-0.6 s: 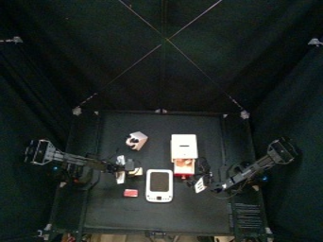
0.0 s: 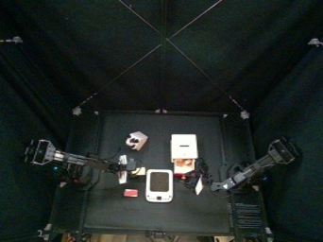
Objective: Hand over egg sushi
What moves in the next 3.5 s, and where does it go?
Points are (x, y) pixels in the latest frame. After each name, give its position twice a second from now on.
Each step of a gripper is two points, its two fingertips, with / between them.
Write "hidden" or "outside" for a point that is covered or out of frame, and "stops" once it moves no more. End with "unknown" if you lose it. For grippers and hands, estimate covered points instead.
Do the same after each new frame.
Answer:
egg sushi: (138, 171) (144, 175) (150, 180) (152, 180) stops
left gripper: (139, 175)/(139, 168) (144, 179)/(144, 172) (148, 183)/(150, 176) (150, 184)/(151, 176) (150, 184)/(151, 176) (150, 184)/(151, 176) (149, 186)/(152, 174) (149, 187)/(153, 172)
right gripper: (179, 185)/(183, 172) (171, 186)/(175, 173) (164, 188)/(166, 173) (156, 188)/(159, 174) (151, 188)/(155, 173) (150, 187)/(153, 174) (150, 185)/(153, 175) (151, 184)/(153, 176)

